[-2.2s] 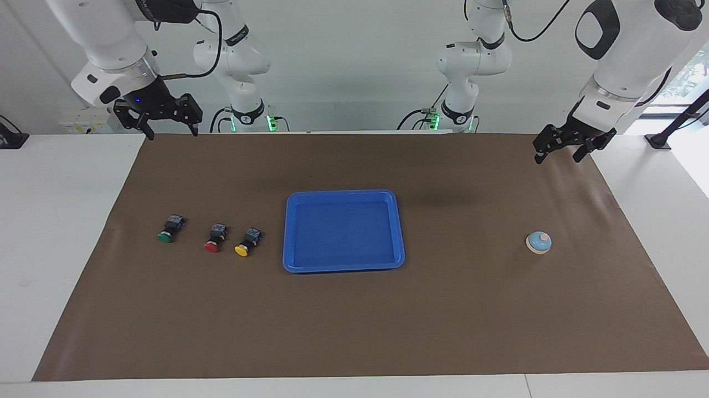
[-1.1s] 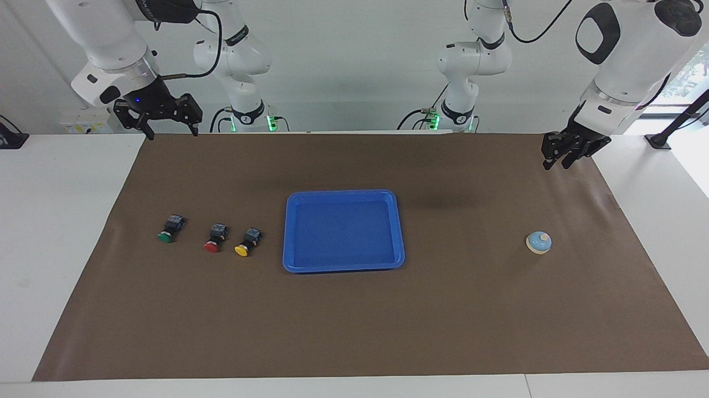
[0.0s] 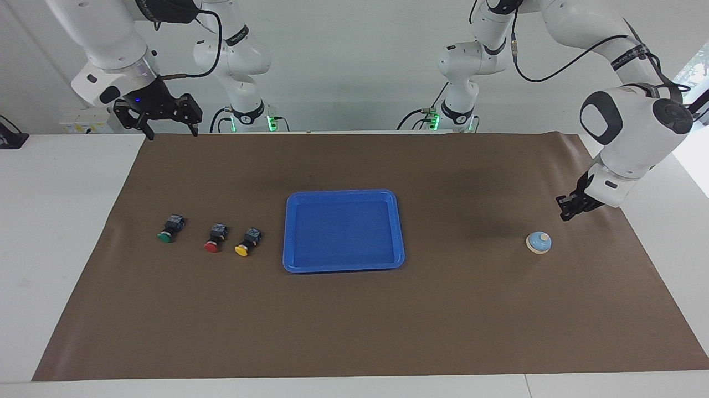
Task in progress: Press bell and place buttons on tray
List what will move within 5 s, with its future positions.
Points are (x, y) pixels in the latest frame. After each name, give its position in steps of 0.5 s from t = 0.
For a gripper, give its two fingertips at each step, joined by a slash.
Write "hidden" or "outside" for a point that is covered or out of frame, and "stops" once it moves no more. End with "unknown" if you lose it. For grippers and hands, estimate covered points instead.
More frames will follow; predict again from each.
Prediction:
yellow push button: (248, 242) (248, 242) (248, 242) (248, 242) (248, 242) (248, 242) (248, 242) (248, 242) (248, 242) (251, 241) (278, 230)
robot's left gripper: (569, 217)/(569, 217) (560, 233)/(561, 233) (551, 242)/(552, 242) (556, 229)/(565, 228) (551, 166)/(585, 164) (545, 149)/(580, 148) (542, 150)/(577, 149) (541, 151)/(576, 150) (540, 149)/(575, 149) stops
robot's right gripper: (153, 136)/(194, 132) (153, 136)/(194, 132) (153, 136)/(194, 132) (153, 136)/(193, 132) (154, 136)/(194, 133) (183, 169)/(221, 167) (225, 220)/(257, 221) (230, 229)/(261, 232) (235, 238)/(263, 242) (247, 239)/(260, 241) (283, 224)/(298, 223)

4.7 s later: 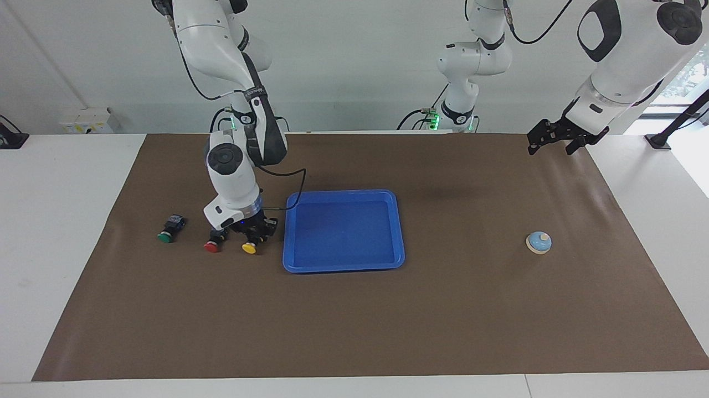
yellow push button: (254, 240) (298, 222) (304, 224) stops
red push button: (216, 238) (216, 238) (216, 238) (216, 238) (216, 238) (216, 238) (216, 238) (214, 238) (225, 235) (297, 218) (333, 225)
robot's right gripper: (258, 234)/(271, 235) (298, 219)/(312, 218) (299, 224)/(312, 223) (293, 223)/(317, 221) (251, 218)/(284, 219) (190, 225)/(222, 227) (191, 234)/(222, 235) (207, 238)/(222, 238) (224, 233)/(238, 232) (304, 213)/(318, 212) (329, 225)/(342, 225)

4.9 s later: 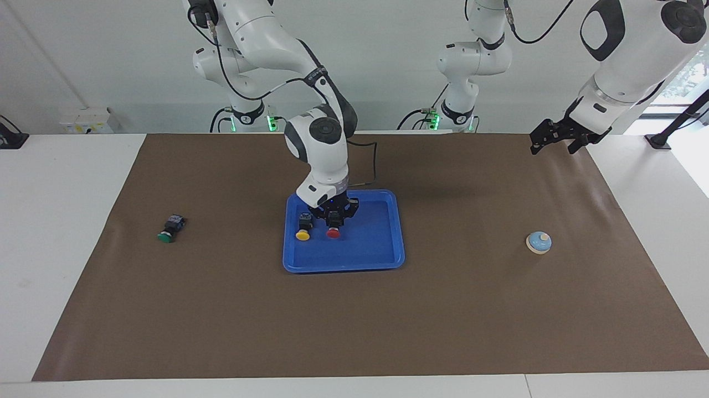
green push button: (171, 229) (171, 229) (171, 229) (171, 229) (171, 229) (171, 229) (171, 229) (179, 227) (245, 221) (331, 213) (364, 225)
robot's right gripper: (328, 224)/(341, 223) (326, 226)/(344, 227) (274, 213)/(306, 217) (165, 216)/(199, 219) (160, 220)/(189, 225) (155, 219)/(183, 225) (166, 223)/(178, 226) (170, 222)/(183, 224) (240, 205)/(256, 206) (332, 201)/(346, 201) (364, 223)/(377, 222)

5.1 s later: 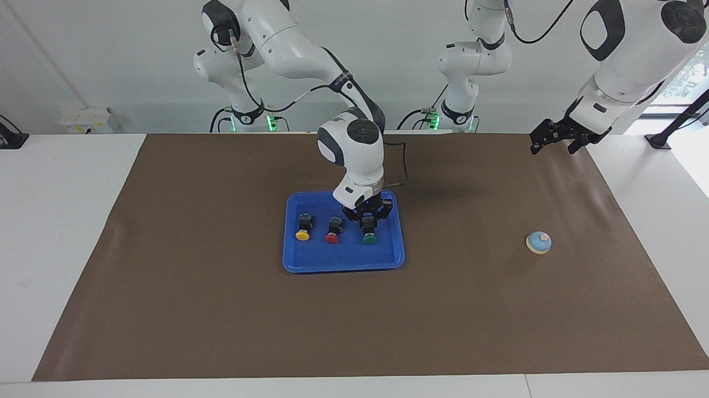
robot's left gripper: (537, 150)/(572, 148) (537, 150)/(572, 148) (537, 150)/(572, 148) (537, 150)/(572, 148) (536, 150)/(571, 148) (543, 154)/(564, 153) (555, 154)/(555, 154) (565, 158)/(565, 158) (569, 189)/(569, 189) (560, 219)/(561, 219) (551, 233)/(552, 233)
robot's right gripper: (362, 227)/(374, 226) (350, 225)/(371, 227) (263, 198)/(298, 199) (197, 167)/(235, 163) (186, 143)/(225, 141) (180, 141)/(219, 139) stops

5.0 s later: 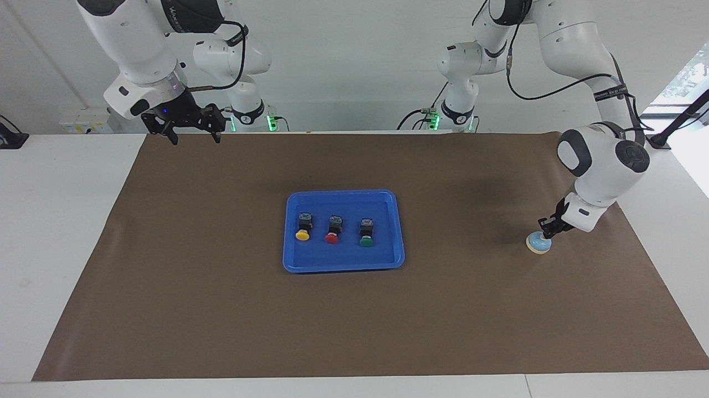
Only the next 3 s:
robot's left gripper: (551, 234)/(551, 234) (549, 233)/(550, 233) (543, 170)/(565, 168) (539, 147)/(572, 145) (541, 153)/(575, 151) (542, 156)/(576, 154) (546, 154)/(581, 152)

